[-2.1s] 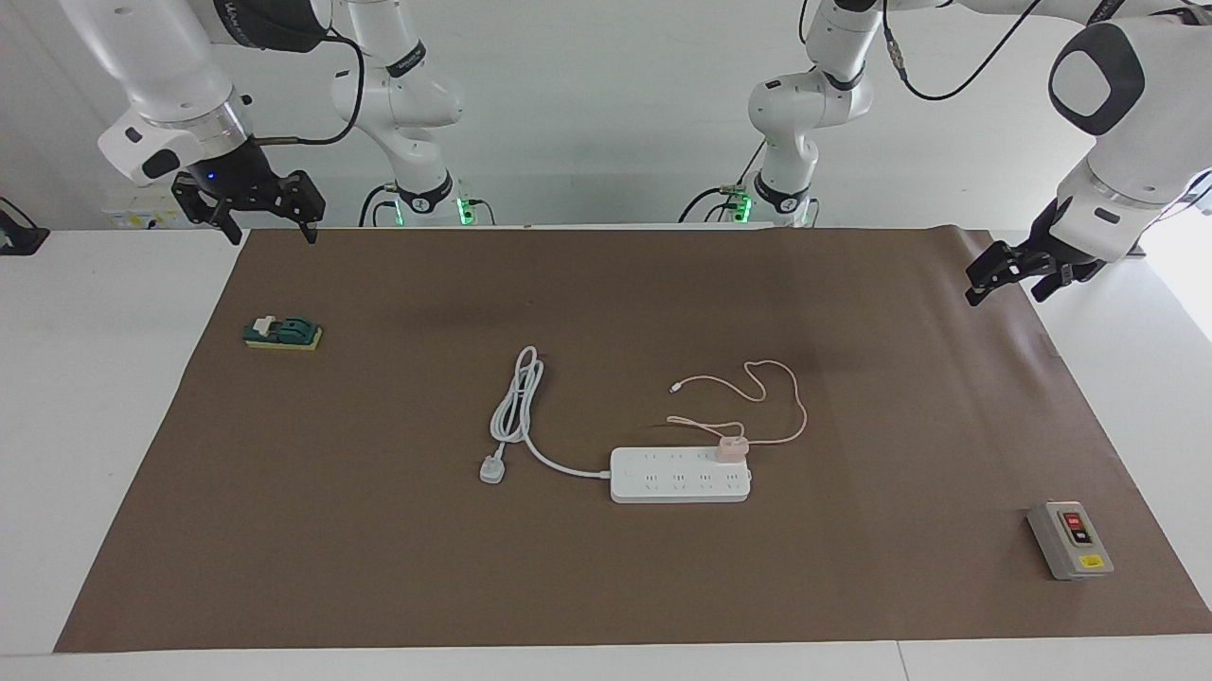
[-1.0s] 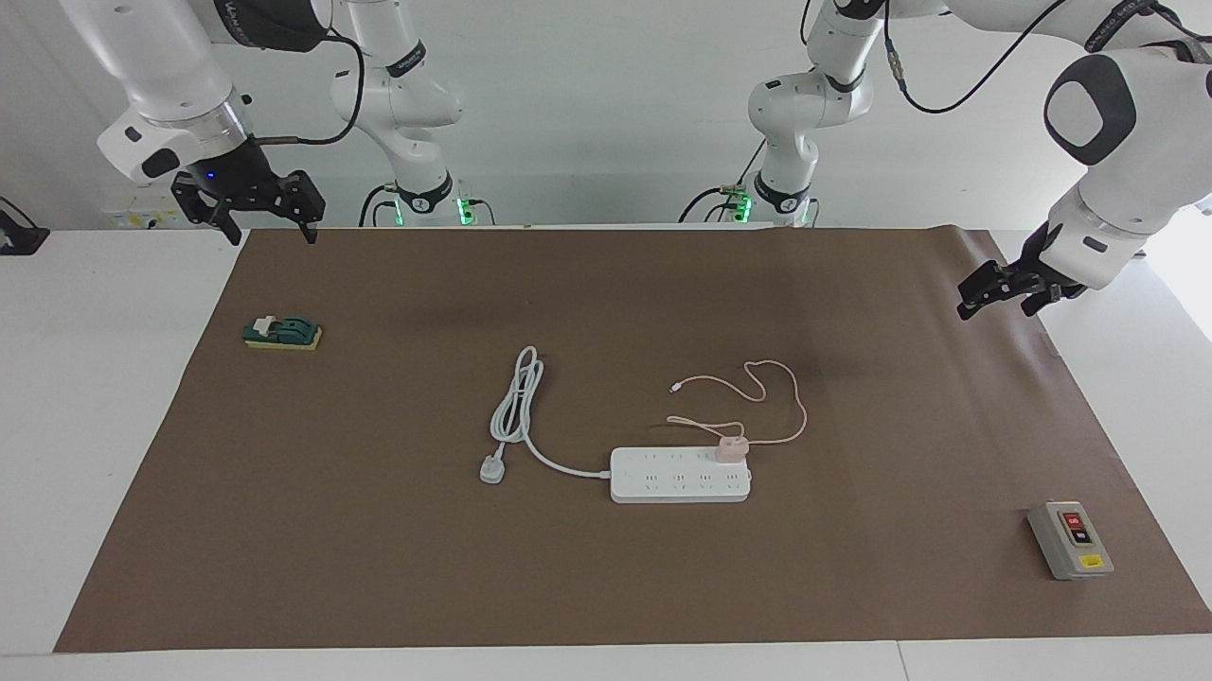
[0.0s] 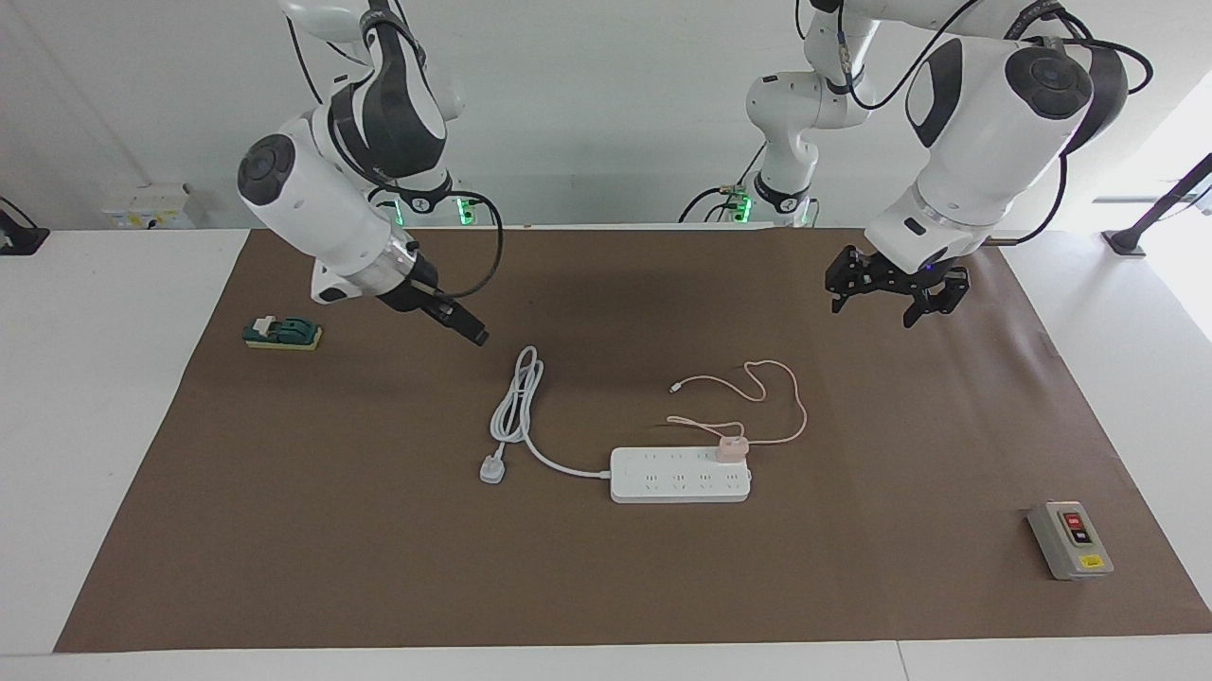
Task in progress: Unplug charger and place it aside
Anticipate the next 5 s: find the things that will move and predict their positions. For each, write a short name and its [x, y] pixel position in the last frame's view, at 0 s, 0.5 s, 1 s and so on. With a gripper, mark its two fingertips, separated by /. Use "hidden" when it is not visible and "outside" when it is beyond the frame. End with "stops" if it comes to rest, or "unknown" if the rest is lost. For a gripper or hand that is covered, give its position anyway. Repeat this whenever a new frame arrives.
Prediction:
robot's left gripper: [843, 308]/[909, 320] [839, 314]/[906, 326] [799, 348]/[862, 364] [822, 379]/[880, 373] [813, 395]/[859, 369] [790, 414]/[822, 376] [802, 451]/[802, 401] [774, 479]/[761, 428] [748, 479]/[736, 428] [742, 474]/[732, 434] [731, 460]/[726, 443]
robot's right gripper: [440, 314]/[478, 338] [541, 347]/[564, 387] [602, 387]/[617, 434] [618, 425]/[625, 476] [628, 443]/[635, 495] stops

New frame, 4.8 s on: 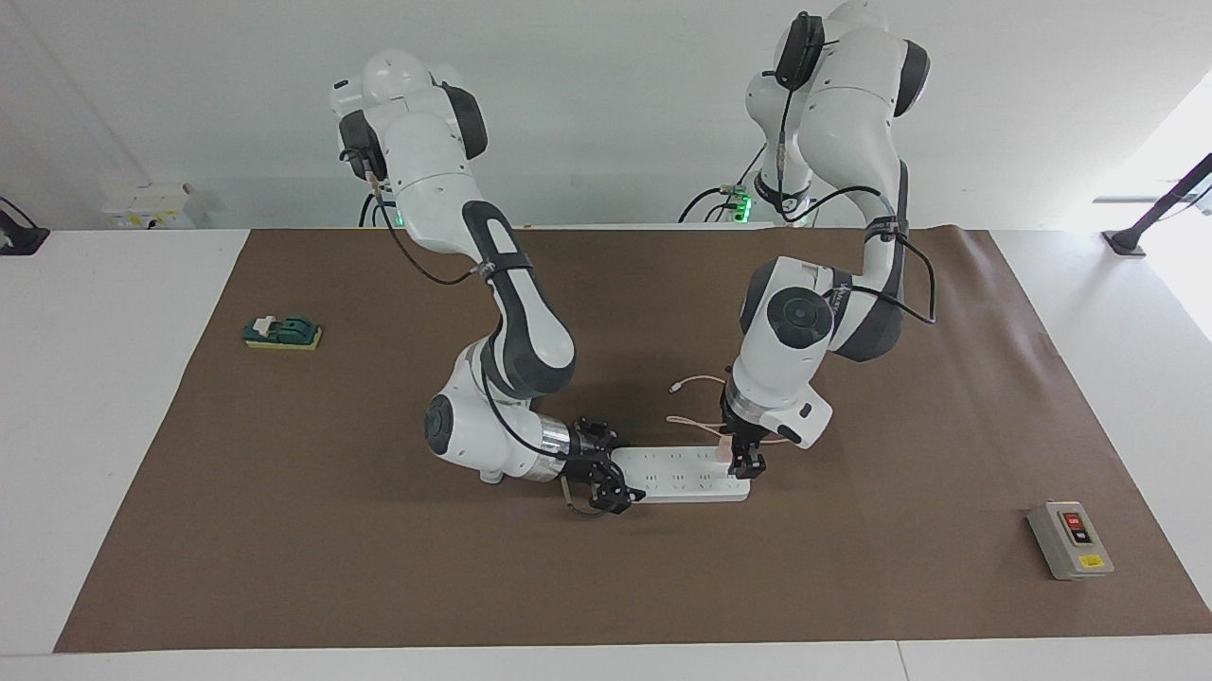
pink charger with cable: [733, 448] [733, 448] [733, 448] [733, 448] [746, 444] [783, 428] [823, 422] [882, 416] [919, 402] [910, 397] [897, 390]
robot's left gripper: [733, 467]/[726, 438] [731, 460]/[727, 443] [731, 460]/[727, 443] [731, 460]/[727, 443] [750, 442]/[746, 424] [780, 425]/[780, 407] [813, 424]/[822, 409] [895, 408]/[911, 400] [926, 392]/[942, 393] [901, 392]/[916, 393] [902, 387]/[938, 390]
robot's right gripper: [624, 449]/[639, 494] [624, 449]/[639, 494] [624, 449]/[639, 494] [624, 449]/[639, 494] [624, 449]/[639, 494] [624, 449]/[639, 494] [619, 447]/[635, 494] [597, 437]/[612, 484] [521, 405]/[541, 453] [412, 342]/[444, 382] [342, 309]/[395, 328]

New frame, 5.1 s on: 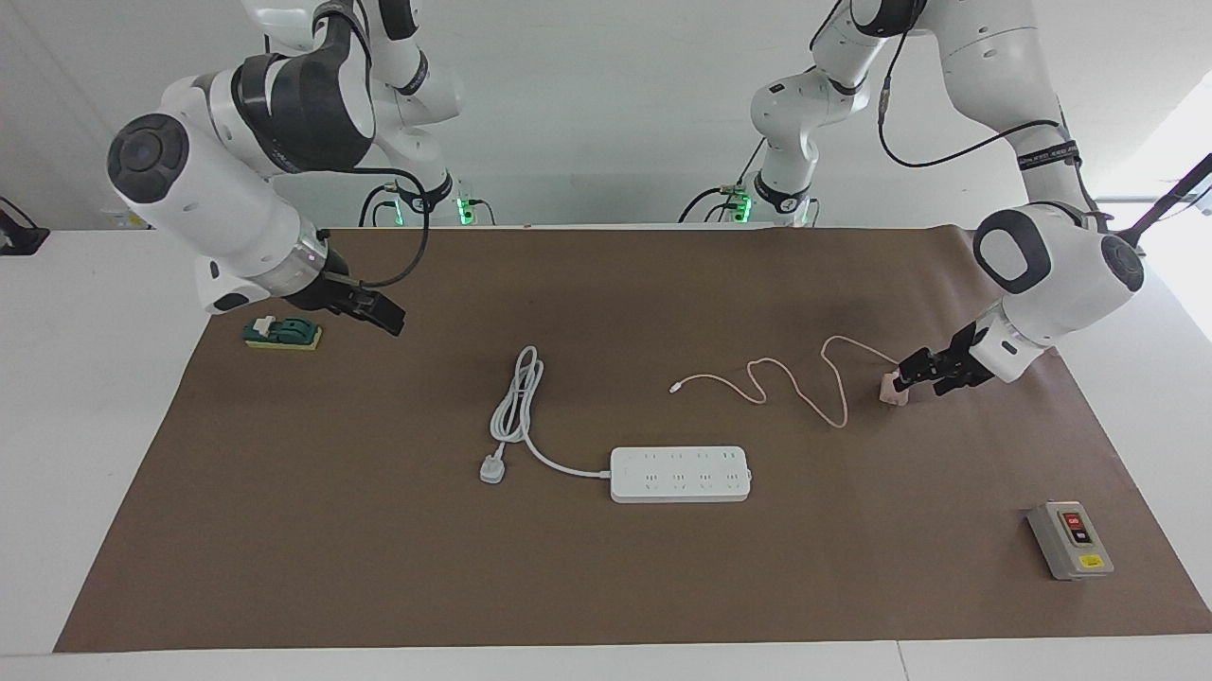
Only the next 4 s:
robot's left gripper: [907, 385]/[949, 388] [929, 373]/[974, 374] [982, 301]/[1029, 288] [996, 271]/[1044, 256] [969, 262]/[1025, 248] [941, 255]/[1001, 245] [924, 249]/[986, 245] stops
robot's right gripper: [323, 306]/[381, 319] [271, 286]/[339, 280] [209, 258]/[283, 249] [239, 233]/[311, 226] [240, 244]/[312, 239] stops

